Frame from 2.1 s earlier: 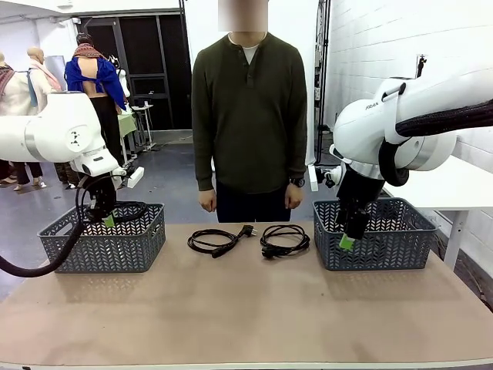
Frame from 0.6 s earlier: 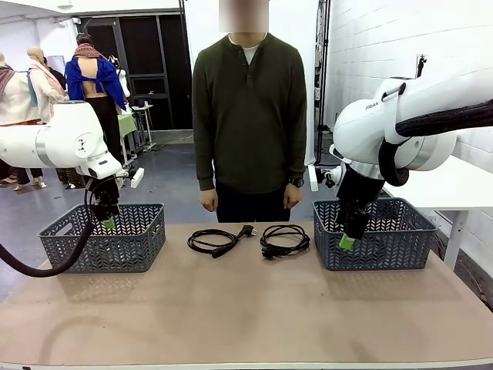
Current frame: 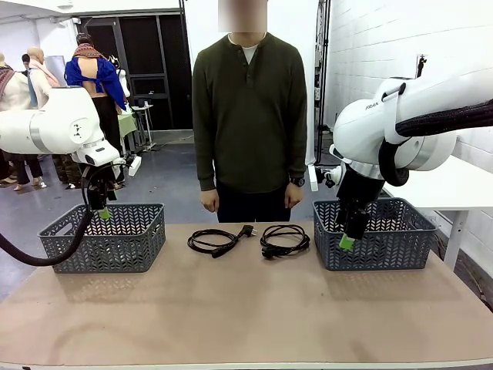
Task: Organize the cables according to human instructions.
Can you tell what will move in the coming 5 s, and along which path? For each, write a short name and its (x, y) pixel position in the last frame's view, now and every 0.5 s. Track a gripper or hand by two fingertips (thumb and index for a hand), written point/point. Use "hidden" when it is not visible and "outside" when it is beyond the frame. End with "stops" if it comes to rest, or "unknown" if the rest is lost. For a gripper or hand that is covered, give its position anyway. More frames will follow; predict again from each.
hand on the left: (216, 209)/(213, 212) (216, 209)/(213, 212) (217, 209)/(213, 212) (217, 209)/(213, 211) (217, 209)/(214, 211) (218, 208)/(214, 211) (218, 209)/(214, 212) (220, 209)/(216, 212) (224, 207)/(220, 209) (230, 205)/(226, 208) (231, 206)/(227, 208)
hand on the right: (286, 205)/(290, 208) (286, 205)/(290, 208) (286, 205)/(290, 208) (286, 204)/(290, 208) (286, 204)/(290, 207) (287, 203)/(291, 207) (293, 205)/(299, 208) (303, 207)/(310, 211) outside outside outside
robot's left gripper: (105, 219)/(113, 203) (107, 219)/(114, 202) (107, 219)/(114, 202) (119, 211)/(123, 194) (135, 219)/(135, 203) (139, 237)/(136, 219) (146, 246)/(143, 226) stops

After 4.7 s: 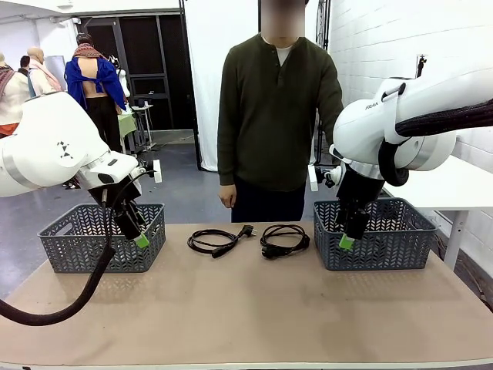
hand on the left: (233, 205)/(229, 207) (230, 206)/(226, 209) (223, 208)/(220, 211) (216, 208)/(213, 211) stops
robot's right gripper: (340, 224)/(344, 246) (340, 224)/(344, 246) (333, 216)/(338, 238) (310, 216)/(318, 234) (296, 218)/(304, 235) (295, 217)/(302, 235) (295, 217)/(302, 235) (293, 227)/(300, 244) (292, 230)/(301, 247) (293, 231)/(301, 249) (291, 237)/(299, 254)

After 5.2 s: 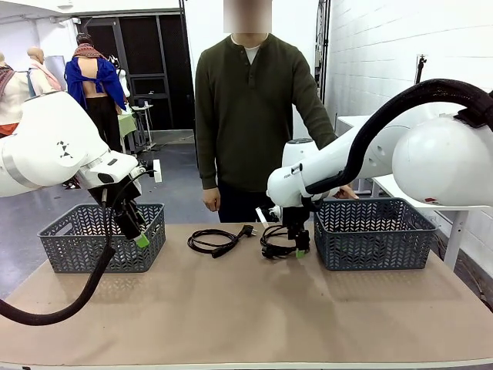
coiled black cable: (285, 241) (285, 241) (286, 242) (286, 241) (293, 224) (302, 204) (316, 189) (350, 193) (360, 201) (365, 212) (369, 224)
hand on the right: (339, 196)/(358, 199) (339, 196)/(358, 199) (338, 196)/(358, 199) (338, 196)/(358, 199) (323, 198)/(338, 201) (305, 201)/(313, 204) (290, 204)/(294, 207) stops
robot's right gripper: (292, 239)/(300, 256) (293, 243)/(300, 258) (294, 250)/(297, 257) (292, 249)/(293, 252) (287, 231)/(288, 234) (295, 206)/(296, 209) (321, 194)/(323, 197) (353, 199)/(354, 202) (365, 206)/(366, 210) (365, 215)/(366, 218) (361, 211)/(363, 218)

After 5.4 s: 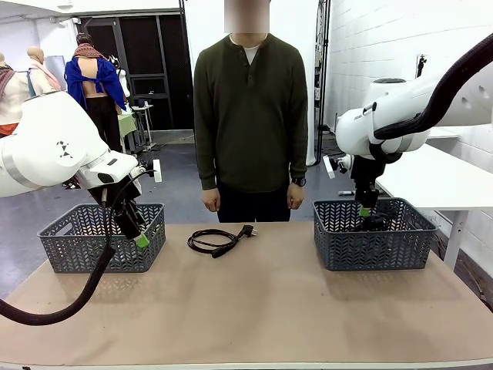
hand on the left: (218, 210)/(214, 212) (218, 210)/(214, 212) (217, 210)/(214, 212) (218, 210)/(214, 212) (219, 209)/(215, 212) (220, 209)/(216, 211) (220, 208)/(216, 211) (221, 208)/(217, 210) (225, 207)/(221, 209) (230, 205)/(226, 207) (230, 205)/(226, 208)
hand on the right: (289, 207)/(293, 210) (288, 207)/(292, 210) (288, 207)/(292, 210) (289, 207)/(293, 210) (290, 206)/(293, 209) (290, 206)/(294, 209) (291, 206)/(295, 209) (327, 199)/(338, 200) (346, 195)/(361, 198) stops
robot's right gripper: (358, 200)/(363, 214) (354, 186)/(358, 203) (352, 185)/(356, 202) (350, 184)/(353, 201) (335, 181)/(331, 199) (314, 199)/(306, 219) (309, 212)/(302, 232) stops

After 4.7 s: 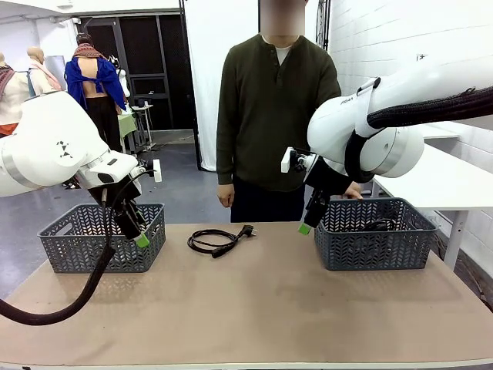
hand on the left: (231, 204)/(227, 207) (227, 207)/(223, 209) (215, 210)/(211, 213) stops
robot's right gripper: (309, 211)/(302, 232) (309, 211)/(302, 232) (299, 205)/(295, 227) (266, 208)/(274, 230) (249, 215)/(261, 236) (246, 216)/(257, 236) (246, 215)/(257, 236) (239, 218)/(250, 238) (230, 223)/(242, 243) (225, 232)/(238, 250) (224, 235)/(236, 252)

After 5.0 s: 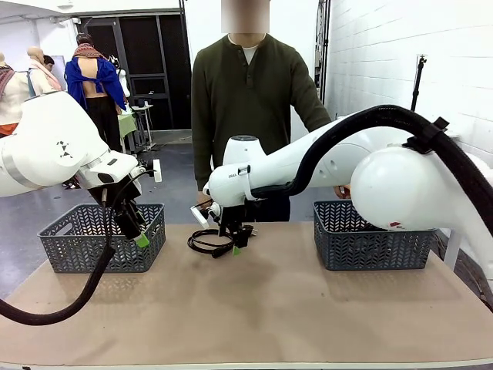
black power cord with plug: (220, 241) (220, 241) (220, 241) (220, 241) (220, 241) (220, 242) (222, 243) (226, 244) (225, 229) (233, 202) (248, 187)
robot's right gripper: (224, 235)/(236, 252) (228, 238)/(240, 255) (228, 240)/(239, 256) (228, 240)/(239, 256) (229, 243)/(240, 258) (230, 245)/(241, 259) (231, 248)/(239, 257) (234, 251)/(236, 254) (231, 242)/(233, 244) (236, 204)/(237, 207) (256, 186)/(257, 188)

